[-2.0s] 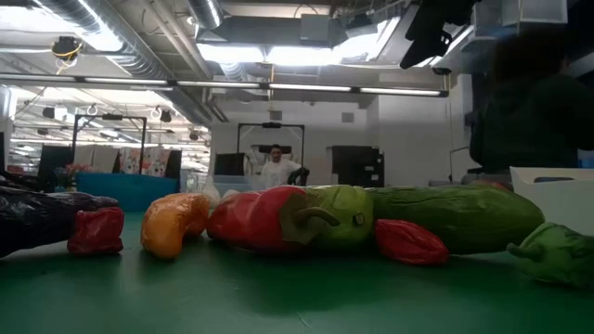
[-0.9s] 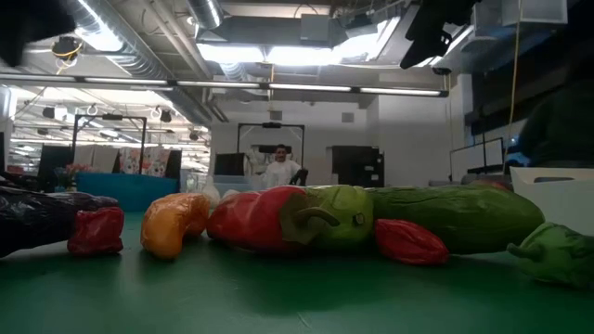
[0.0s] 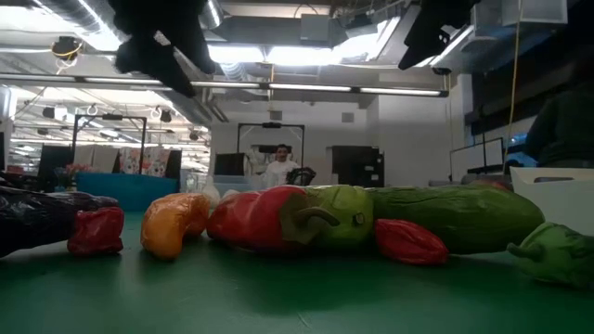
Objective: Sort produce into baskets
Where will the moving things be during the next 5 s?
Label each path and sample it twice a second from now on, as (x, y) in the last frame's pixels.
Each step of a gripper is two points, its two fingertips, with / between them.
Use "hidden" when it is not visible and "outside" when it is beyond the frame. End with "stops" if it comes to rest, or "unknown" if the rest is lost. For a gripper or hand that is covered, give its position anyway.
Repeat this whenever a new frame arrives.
dark purple eggplant: (39, 219) (39, 219) (39, 219) (39, 219) (36, 217) (32, 217) (27, 218) (32, 215) (44, 115) (51, 17) hidden
small blocky red pepper: (96, 231) (96, 231) (96, 231) (96, 231) (96, 231) (96, 231) (96, 231) (110, 230) (130, 231) (142, 233) (142, 233)
orange pepper: (174, 223) (174, 223) (174, 223) (174, 223) (174, 223) (174, 223) (174, 223) (175, 223) (183, 223) (190, 224) (190, 224)
robot's left gripper: (194, 95)/(210, 73) (209, 72)/(174, 54) (123, 88)/(25, 109) (76, 172)/outside (56, 191)/outside (90, 197)/(10, 214) (48, 228)/outside (68, 229)/(36, 234) (162, 149)/(135, 155) (184, 34)/(164, 39) (10, 64)/outside

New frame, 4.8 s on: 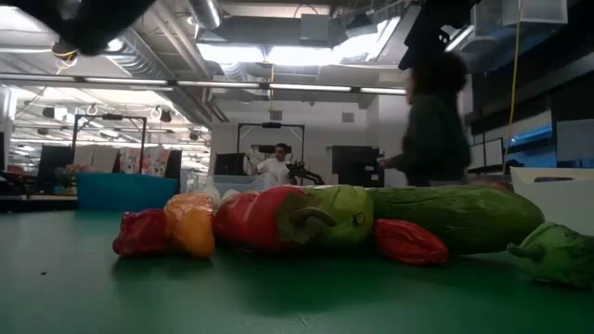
robot's left gripper: (100, 48)/(73, 47) outside outside outside outside outside outside outside outside (212, 35)/(203, 12) (213, 135)/(183, 133)

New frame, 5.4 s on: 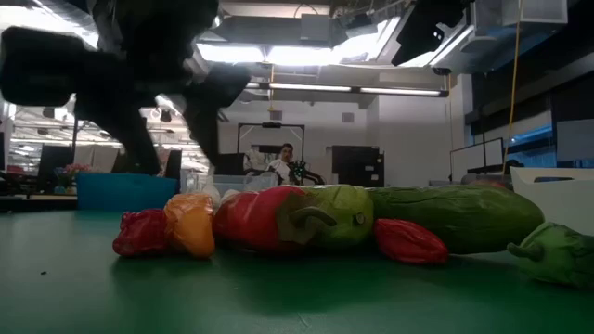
orange pepper: (190, 224) (190, 224) (191, 224) (200, 223) (214, 179) (202, 124) (173, 132) (144, 139) (137, 164) (138, 169) hidden
large red pepper with stem: (269, 219) (269, 219) (271, 219) (281, 218) (301, 217) stops
light green gourd: (332, 217) (332, 217) (332, 217) (338, 217) (348, 215) stops
robot's left gripper: (213, 164)/(159, 172) (217, 181)/(157, 190) (211, 213)/(149, 225) (200, 214)/(170, 220) (182, 191)/(158, 192) (172, 119)/(176, 122) (133, 126)/(145, 129) (134, 140)/(147, 143) (128, 168)/(141, 171) (128, 170)/(141, 174) (125, 168)/(149, 176)

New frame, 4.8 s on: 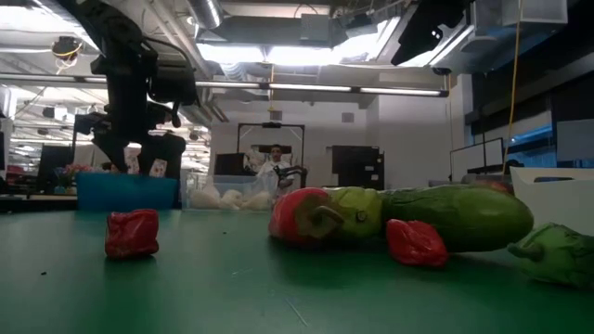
large red pepper with stem: (305, 217) (305, 217) (305, 217) (305, 217) (305, 217) (305, 217) (301, 218) (295, 219) (314, 206) (254, 123) (167, 118)
light green gourd: (347, 214) (347, 214) (347, 214) (347, 214) (347, 214) (347, 214) (354, 214) (353, 214) (362, 214) stops
dark green cucumber: (450, 217) (450, 217) (450, 217) (450, 217) (450, 217) (450, 217) (452, 214) (437, 215) (460, 215) (516, 218) (521, 218)
small tapered red pepper: (416, 243) (416, 243) (416, 243) (416, 243) (416, 243) (416, 243) (416, 243) (401, 243) stops
robot's left gripper: (123, 169)/(145, 176) (154, 156)/(175, 159) (200, 114)/(200, 105) (249, 106)/(213, 105) (284, 133)/(230, 150) (298, 170)/(246, 195) (309, 196)/(257, 223) (303, 213)/(253, 237) (301, 204)/(277, 218) (244, 130)/(242, 135) (158, 119)/(169, 125)

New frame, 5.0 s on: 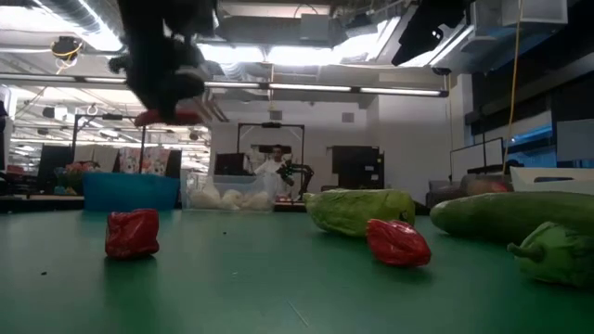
large red pepper with stem: (167, 118) (154, 153) (145, 164) hidden hidden hidden hidden hidden hidden hidden hidden
dark green cucumber: (521, 218) (520, 218) (520, 218) (520, 218) (520, 218) (522, 218) (531, 219) (538, 220) stops
green pepper with stem: (560, 254) (560, 254) (560, 254) (560, 254) (560, 254) (559, 254) (558, 254) (553, 253) (520, 231) (435, 131) (351, 32)
robot's left gripper: (158, 119)/(169, 125) (144, 160)/(159, 163) (135, 164)/(150, 166) (137, 164)/(162, 168) (175, 156)/(193, 152) (207, 139)/(220, 129) (208, 138)/(221, 128) (209, 136)/(222, 127) (208, 135)/(222, 128) (248, 92)/(260, 77) outside
robot's right gripper: (399, 45)/(394, 65) (399, 45)/(393, 65) (400, 43)/(394, 64) (404, 35)/(394, 61) (477, 19)/(424, 77) (525, 210)/(450, 228) outside/(480, 223) outside/(483, 269) (571, 279)/(507, 273) (501, 187)/(478, 192) (320, 43)/(317, 48)

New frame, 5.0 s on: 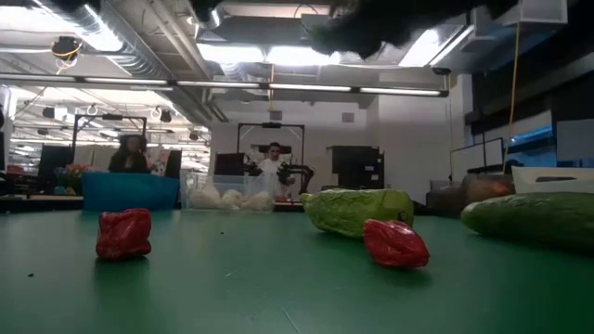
green pepper with stem: (351, 32) (325, 2) hidden hidden hidden hidden hidden hidden hidden hidden (243, 19)
robot's left gripper: outside outside outside outside outside outside outside outside outside outside (261, 15)/(262, 12)
robot's right gripper: (320, 43)/(317, 48) outside outside outside outside outside outside outside outside (263, 0)/(264, 9) (273, 61)/(276, 71)

